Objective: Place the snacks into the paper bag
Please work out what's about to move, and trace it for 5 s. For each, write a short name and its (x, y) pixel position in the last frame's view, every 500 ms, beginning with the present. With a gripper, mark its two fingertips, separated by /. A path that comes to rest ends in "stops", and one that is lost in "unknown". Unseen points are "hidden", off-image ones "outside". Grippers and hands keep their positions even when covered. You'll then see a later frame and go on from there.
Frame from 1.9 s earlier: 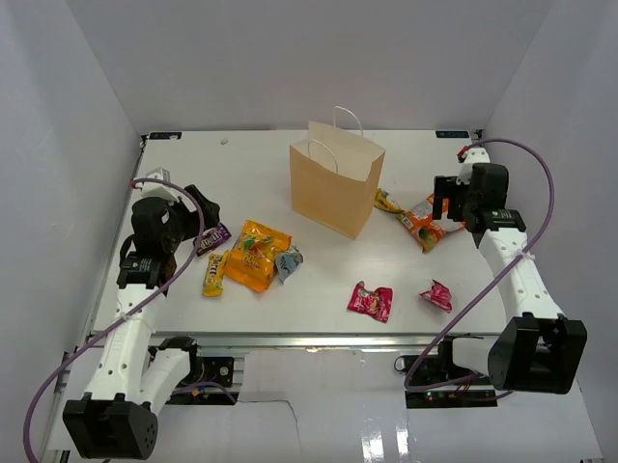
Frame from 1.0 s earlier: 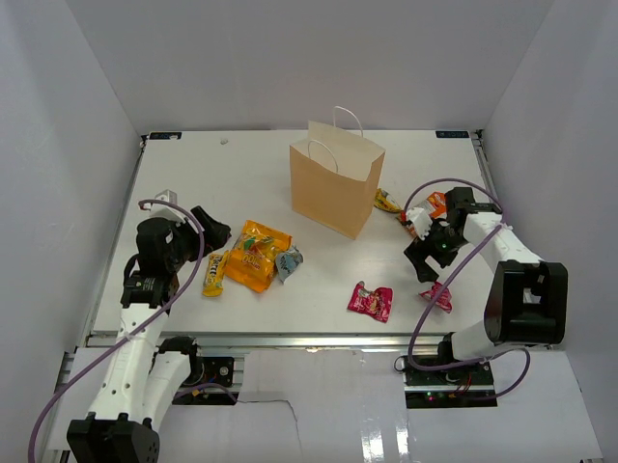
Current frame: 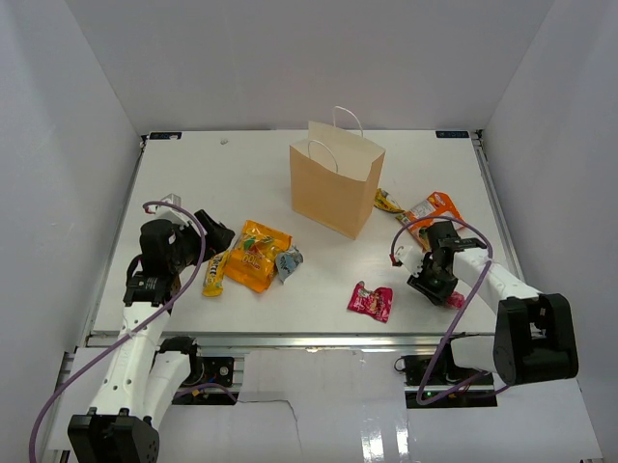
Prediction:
small red snack packet: (448, 298) hidden (368, 132) (344, 173) hidden hidden hidden hidden hidden hidden hidden
purple candy packet: (212, 238) (212, 238) (212, 238) (212, 238) (212, 238) (212, 235) (214, 200) (295, 116) (336, 132) hidden hidden
silver-blue snack packet: (288, 262) (288, 262) (288, 262) (288, 262) (288, 262) (288, 262) (288, 262) (288, 263) (294, 271) stops
robot's left gripper: (208, 243)/(232, 232) (211, 243)/(235, 232) (212, 245)/(235, 232) (204, 262)/(223, 239) (197, 255)/(204, 227) (200, 245)/(202, 230) (201, 193)/(201, 193) (288, 94)/(288, 94) (330, 115)/(334, 110) (309, 111)/(330, 98) (212, 205)/(241, 191)
robot's right gripper: (435, 303)/(440, 294) (410, 238)/(410, 237) (374, 122)/(374, 121) (340, 137)/(348, 128) (370, 162)/(384, 143) (388, 196)/(403, 179) (392, 212)/(406, 191) (391, 230)/(404, 210) (390, 252)/(398, 227) (373, 297)/(374, 268) (367, 308)/(375, 286)

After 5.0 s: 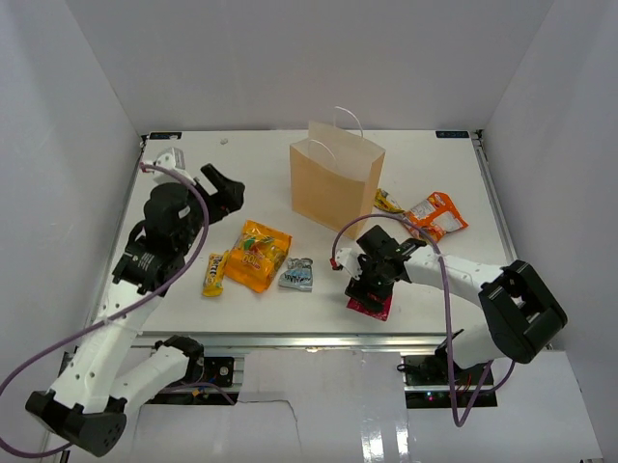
larger red snack packet: (371, 301) (367, 281) (355, 153) (342, 162) hidden hidden hidden hidden hidden hidden hidden
yellow M&M's packet: (215, 273) (215, 273) (215, 273) (215, 273) (215, 273) (216, 272) (218, 237) (260, 143) (316, 110) hidden hidden
robot's left gripper: (214, 197)/(242, 184) (209, 258)/(233, 237) (203, 279)/(226, 256) (201, 290)/(224, 265) (193, 295)/(216, 277) (207, 273)/(218, 268) (212, 250)/(217, 248) (255, 134)/(258, 131) (318, 106)/(320, 103) (322, 125)/(334, 114) (261, 128)/(287, 119)
robot's right gripper: (368, 309)/(375, 287) (368, 288)/(369, 287) (352, 145)/(353, 144) (340, 149)/(349, 140) (360, 165)/(384, 139) (381, 200)/(403, 177) (387, 201)/(408, 177) (380, 234)/(393, 206) (381, 249)/(392, 220) (383, 252)/(394, 224) (414, 225)/(445, 225)

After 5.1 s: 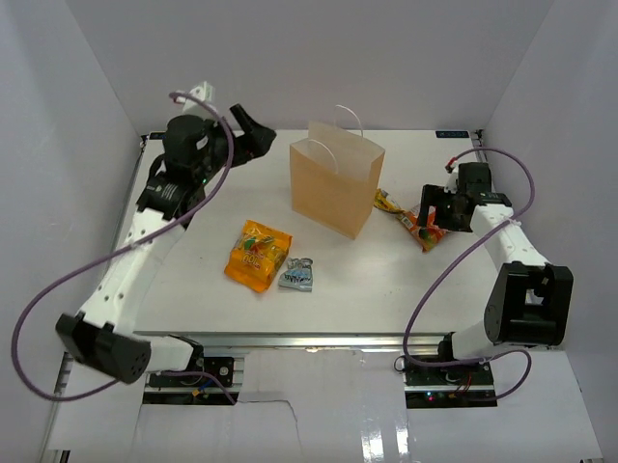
orange and white Fox's candy bag: (432, 221) (432, 221) (433, 219) (434, 187) (434, 139) (388, 116) (346, 132) (331, 176) stops
large yellow-orange snack bag: (258, 256) (258, 256) (258, 256) (258, 256) (258, 256) (258, 256) (258, 256) (258, 256) (257, 256) (250, 231) (266, 103)
robot's left gripper: (247, 141)/(274, 132) (227, 243)/(251, 229) (228, 242)/(250, 227) (230, 248)/(252, 233) (231, 257)/(254, 241) (232, 261)/(255, 245) (232, 266)/(257, 252) (235, 228)/(264, 227) (255, 235)/(260, 235) (251, 208)/(251, 208) (258, 77)/(258, 77)
robot's right gripper: (418, 223)/(449, 228) (423, 223)/(448, 240) (431, 222)/(446, 235) (443, 220)/(445, 221) (439, 156)/(441, 156) (376, 116)/(378, 115) (349, 136)/(359, 127) (349, 159)/(374, 126) (387, 188)/(412, 162) (394, 196)/(419, 172) (393, 205)/(417, 182)

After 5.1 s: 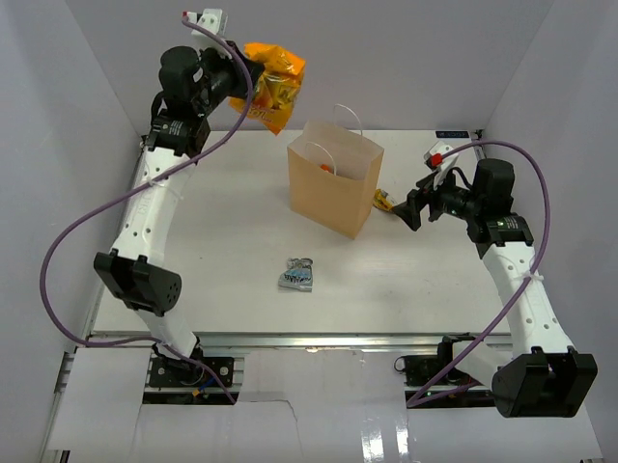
large yellow-orange snack bag: (268, 86) (322, 96) (329, 153) (332, 172) stops
small yellow candy packet: (387, 202) (387, 202) (387, 202) (387, 202) (387, 202) (385, 206) (410, 172) (366, 147) (333, 171) (328, 173) (327, 173)
silver-blue snack packet: (296, 274) (296, 274) (296, 274) (296, 274) (296, 274) (296, 274) (296, 274) (296, 274) (296, 274) (301, 274) (302, 242)
robot's left gripper: (264, 64)/(264, 64) (316, 76)/(316, 76) (319, 106)/(326, 109) (294, 86)/(317, 94) (250, 186)/(276, 188) (262, 263)/(286, 256) (279, 274)/(306, 273) (280, 267)/(307, 267) (275, 274)/(302, 273) (289, 274)/(299, 274) (294, 252)/(295, 252)
robot's right gripper: (393, 207)/(416, 184) (391, 221)/(413, 199) (392, 223)/(414, 201) (388, 214)/(411, 200) (388, 205)/(401, 191) (390, 215)/(393, 212) (421, 190)/(425, 187) (375, 164)/(378, 159) (344, 161)/(360, 145) (383, 168)/(405, 145) (397, 196)/(419, 178)

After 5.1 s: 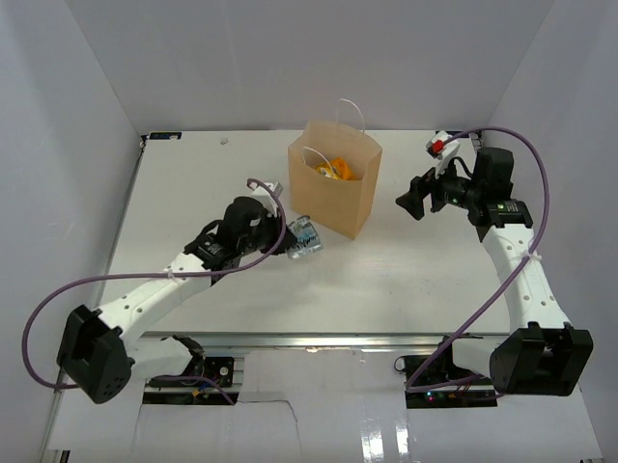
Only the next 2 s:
silver-blue snack packet: (302, 237) (328, 104) (338, 132) (330, 157) (320, 164)
robot's left gripper: (295, 238)/(296, 238) (317, 106)/(319, 106) (324, 125)/(333, 127) (286, 121)/(318, 127) (225, 220)/(255, 220)
robot's right gripper: (397, 199)/(419, 180) (395, 212)/(416, 193) (396, 218)/(417, 199) (403, 219)/(428, 204) (424, 210)/(457, 202)

